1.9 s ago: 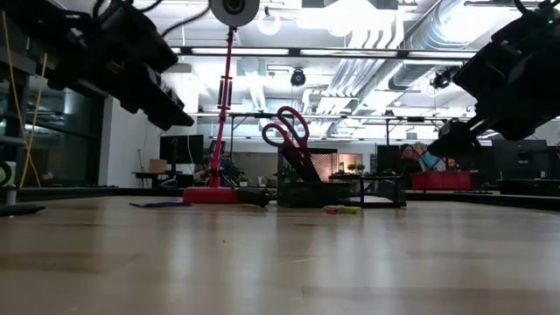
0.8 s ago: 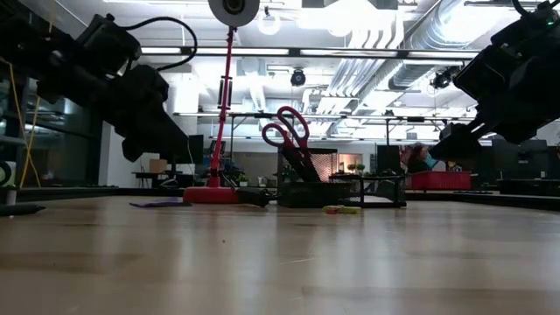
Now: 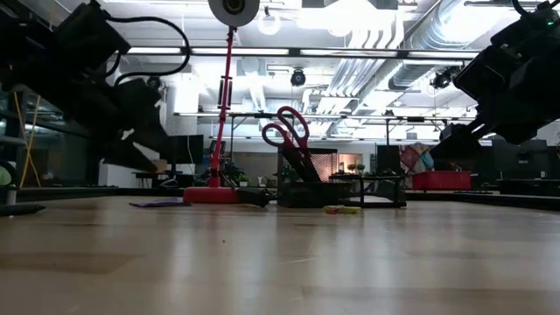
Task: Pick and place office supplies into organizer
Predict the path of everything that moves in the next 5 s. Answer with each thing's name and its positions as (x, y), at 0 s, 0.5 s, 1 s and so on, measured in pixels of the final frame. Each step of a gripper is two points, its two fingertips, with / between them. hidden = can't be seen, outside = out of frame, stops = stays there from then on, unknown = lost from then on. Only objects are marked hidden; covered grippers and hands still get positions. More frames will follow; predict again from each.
robot's left gripper: (157, 170)/(177, 158) (149, 184)/(172, 175) (154, 200)/(177, 194) (162, 202)/(175, 203) (161, 203)/(170, 208) (162, 204)/(166, 209) (166, 201)/(167, 203) (174, 193)/(175, 193) (162, 193)/(166, 201) (160, 195)/(157, 207) (161, 194)/(156, 198)

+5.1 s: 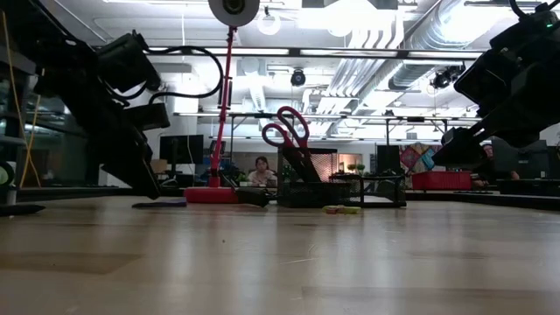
purple sticky note pad: (160, 205) (164, 200) (167, 196) (177, 186) (190, 173) (226, 116) (260, 67) (289, 51) (316, 58) (324, 61) (322, 68)
robot's left gripper: (160, 194)/(155, 199) (159, 203)/(156, 207) (163, 210)/(159, 214) (165, 209)/(164, 212) (193, 186)/(192, 185) (236, 130)/(234, 124) (264, 82)/(266, 69) (295, 67)/(299, 52) (319, 74)/(325, 61) (326, 80)/(331, 65) (327, 79)/(330, 66)
robot's right gripper: (480, 129)/(433, 163) (481, 130)/(434, 164) (481, 131)/(434, 164) (481, 131)/(434, 164) (481, 131)/(434, 164) (481, 131)/(434, 164) (481, 131)/(434, 164) (482, 132)/(435, 166) (495, 142)/(444, 175) (452, 156)/(423, 174) (403, 123)/(412, 164)

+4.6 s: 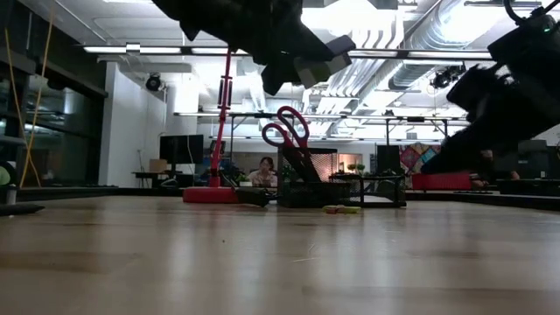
purple sticky note pad: (325, 61) (321, 70) (317, 77) (315, 81) (313, 84) (312, 85) (308, 90) (308, 91) (309, 90) (315, 102) (352, 106)
robot's left gripper: (327, 78)/(330, 61) (325, 82)/(329, 72) (318, 90)/(323, 83) (316, 92)/(321, 87) (312, 97)/(317, 93) (311, 98)/(316, 93) (306, 104)/(311, 100) (307, 103)/(312, 99) (307, 102)/(312, 99) (305, 104)/(310, 101) (286, 107)/(289, 107)
robot's right gripper: (441, 154)/(420, 173) (400, 122)/(412, 164) (399, 124)/(414, 167) (404, 138)/(422, 179) (398, 78)/(397, 118) (357, 69)/(364, 102) (325, 51)/(334, 86) (314, 63)/(323, 97) (311, 60)/(316, 84) (318, 87)/(318, 88) (354, 108)/(354, 108)

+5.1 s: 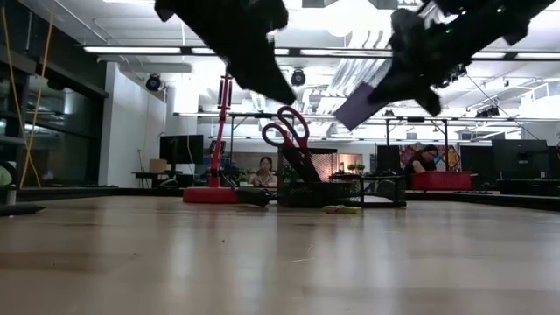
purple sticky note pad: (361, 106) (379, 132) (375, 158) (360, 172) (358, 183) (363, 195) stops
robot's left gripper: (291, 103)/(293, 101) (308, 68)/(299, 50) (286, 32)/(268, 10) (280, 43)/(259, 20) (276, 42)/(254, 18) (275, 54)/(253, 30) (268, 113)/(258, 96) (243, 148)/(243, 140) (178, 134)/(187, 127) (152, 113)/(161, 106) (146, 124)/(155, 117)
robot's right gripper: (366, 104)/(366, 104) (388, 128)/(388, 128) (383, 152)/(383, 152) (361, 160)/(361, 160) (360, 181)/(364, 184) (344, 155)/(359, 161) (336, 144)/(349, 144) (296, 106)/(307, 111) (330, 148)/(337, 148) (359, 118)/(354, 135) (410, 103)/(403, 124)

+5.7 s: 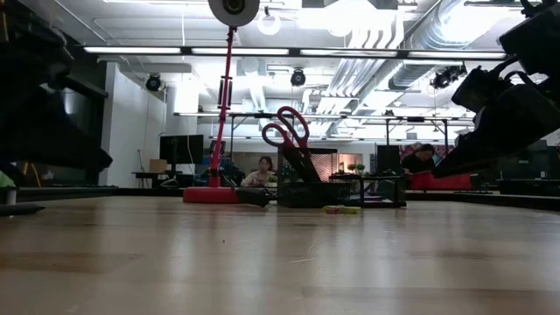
black pen: (12, 210) (12, 210) (12, 210) (12, 210) (12, 210) (12, 210) (12, 210) (12, 210) (12, 210) (11, 210) (20, 198)
robot's left gripper: (103, 167)/(108, 164) (83, 161)/(93, 146) (61, 199)/(79, 188) (32, 166)/(64, 162) (45, 157)/(77, 149) outside/(38, 167) outside outside outside outside outside

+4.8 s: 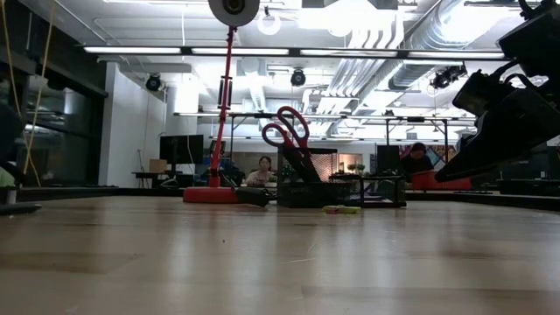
black pen: (9, 209) (37, 182) (88, 159) (136, 138) (175, 88) (201, 98) (262, 152) (273, 203) (275, 214) stops
robot's left gripper: outside (24, 182)/(28, 183) (77, 156)/(79, 158) (121, 144)/(123, 146) (167, 88)/(168, 89) (192, 95)/(194, 96) (253, 145)/(253, 146) (300, 124)/(300, 124) (277, 118)/(277, 119) (274, 89)/(275, 90) (308, 67)/(308, 66)
robot's right gripper: (442, 172)/(433, 180) (442, 172)/(434, 180) (442, 172)/(434, 180) (442, 172)/(433, 179) (442, 172)/(433, 179) (442, 172)/(433, 179) (420, 138)/(417, 154) (418, 124)/(409, 136) (412, 128)/(410, 142) (415, 127)/(411, 143) (416, 132)/(413, 147)

